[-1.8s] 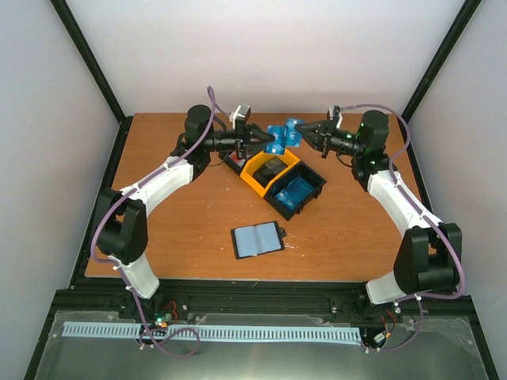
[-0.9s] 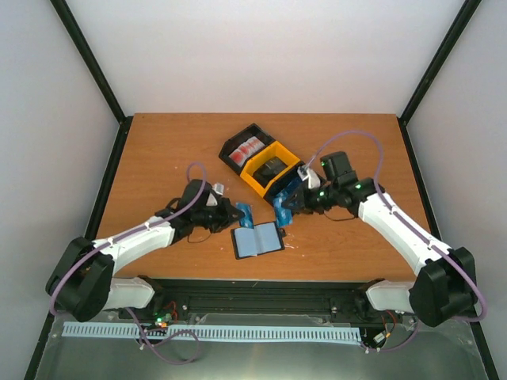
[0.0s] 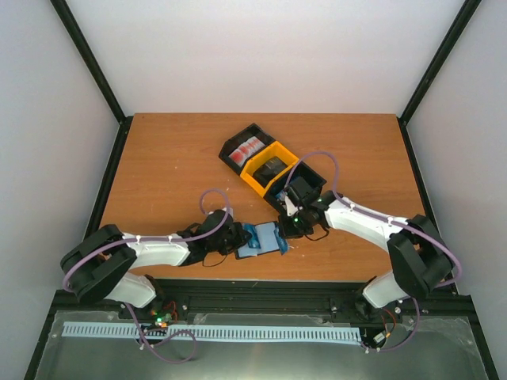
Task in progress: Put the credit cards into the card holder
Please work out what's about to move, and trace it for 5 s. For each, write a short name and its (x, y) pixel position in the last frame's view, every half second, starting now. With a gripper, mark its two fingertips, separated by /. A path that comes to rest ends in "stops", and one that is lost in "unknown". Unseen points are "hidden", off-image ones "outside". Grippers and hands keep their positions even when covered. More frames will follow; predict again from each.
blue credit card: (251, 236) (253, 237) (254, 238) (256, 239) (259, 239) (262, 238) (263, 239) (258, 242) (251, 246) (247, 250) (248, 249)
black card holder with clear sleeves: (257, 240) (258, 240) (259, 240) (260, 240) (260, 240) (259, 240) (258, 241) (254, 243) (249, 247) (245, 251) (245, 251)
robot's left gripper: (250, 235)/(251, 235) (253, 236)/(253, 235) (255, 237)/(255, 237) (255, 239)/(255, 239) (257, 238)/(257, 237) (259, 238)/(261, 237) (263, 238)/(270, 233) (257, 241)/(272, 231) (246, 250)/(262, 239) (243, 253)/(260, 240) (247, 250)/(265, 239)

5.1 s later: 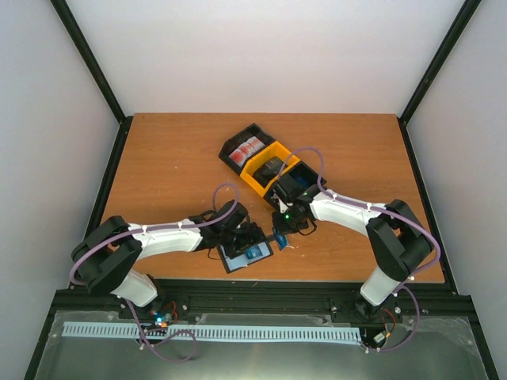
blue credit card: (250, 249) (250, 249) (255, 245) (259, 241) (265, 239) stops
blue credit card: (280, 238) (280, 238) (280, 238) (281, 238) (281, 238) (281, 238) (282, 237) (284, 237) (285, 236) (275, 234) (265, 233)
black card holder with clear sleeves: (246, 250) (246, 250) (248, 246) (251, 242) (255, 242) (254, 245) stops
robot's left gripper: (247, 250)/(265, 239) (239, 256)/(258, 244) (246, 251)/(259, 243) (256, 243)/(267, 237) (255, 245)/(266, 239) (253, 249)/(264, 242) (248, 252)/(260, 243) (256, 246)/(266, 239) (252, 247)/(263, 240) (235, 245)/(247, 238) (227, 258)/(238, 249)
robot's right gripper: (280, 231)/(280, 231) (281, 230)/(281, 230) (280, 231)/(280, 231) (280, 231)/(280, 231) (280, 231)/(280, 231) (280, 231)/(280, 231) (279, 231)/(280, 231) (279, 231)/(280, 231) (282, 229)/(283, 229) (274, 219)/(274, 219) (265, 230)/(265, 230)

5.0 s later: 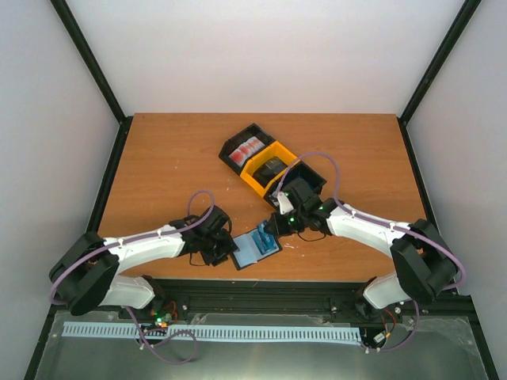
black card holder with clear sleeves: (255, 247) (259, 243) (262, 240) (261, 239) (261, 238) (261, 238) (259, 238) stops
robot's left gripper: (227, 257)/(238, 249) (237, 234)/(245, 230) (236, 240)/(244, 235) (237, 242)/(241, 240) (237, 242)/(240, 240) (231, 233)/(241, 229) (230, 234)/(239, 231) stops

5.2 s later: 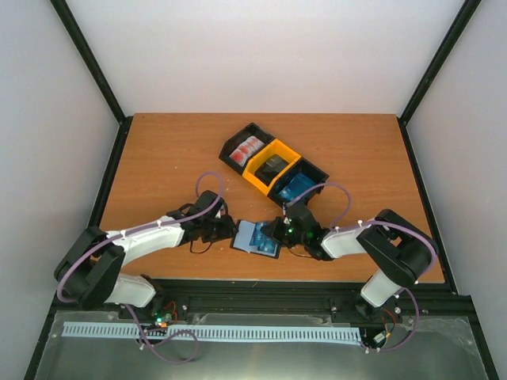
blue credit card: (259, 234) (261, 235) (261, 235) (272, 231) (283, 226) (288, 225) (278, 230) (263, 236) (257, 236) (254, 236) (250, 234)
robot's left gripper: (228, 233)/(238, 230) (236, 235)/(243, 233) (237, 238)/(243, 236) (246, 241)/(251, 239) (255, 244)/(261, 242) (264, 247)/(273, 246) (254, 233)/(265, 233) (230, 236)/(238, 234) stops
robot's right gripper: (261, 229)/(262, 229) (262, 229)/(263, 230) (263, 230)/(263, 230) (263, 231)/(264, 231) (282, 218)/(282, 219) (293, 220)/(293, 220) (279, 223)/(279, 223) (264, 232)/(264, 232) (259, 230)/(259, 231) (259, 231)/(259, 231) (253, 230)/(254, 230)

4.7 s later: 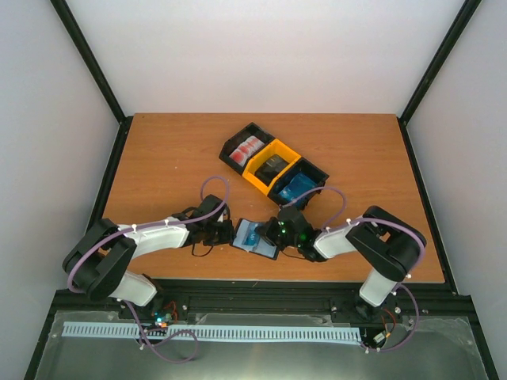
robot's right gripper: (256, 230)/(256, 230) (251, 229)/(251, 229) (246, 228)/(246, 228) (246, 230)/(247, 231) (245, 230)/(249, 233) (244, 232)/(246, 234) (244, 232)/(245, 232) (244, 231)/(244, 231) (244, 231)/(244, 231) (244, 231)/(247, 234) (244, 231)/(248, 236)

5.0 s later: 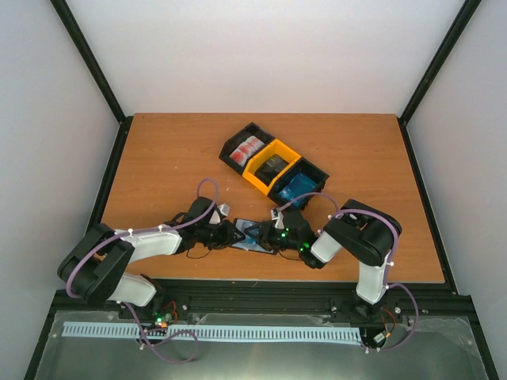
blue credit card: (250, 233) (250, 233) (250, 233) (248, 234) (248, 234) (249, 233) (254, 234) (259, 235) stops
robot's left gripper: (240, 238)/(244, 236) (243, 238)/(243, 238) (243, 237)/(243, 237) (240, 238)/(241, 238) (241, 238)/(245, 236) (247, 239)/(253, 237) (254, 242)/(263, 239) (257, 241)/(268, 238) (226, 209)/(245, 205) (212, 196)/(229, 187) (222, 188)/(234, 179)
robot's right gripper: (244, 231)/(248, 236) (244, 234)/(248, 238) (244, 231)/(251, 238) (250, 226)/(259, 232) (259, 219)/(269, 224) (267, 220)/(279, 226) (278, 219)/(290, 225) (282, 220)/(294, 225) (292, 188)/(307, 192) (271, 163)/(287, 161) (261, 164)/(271, 161)

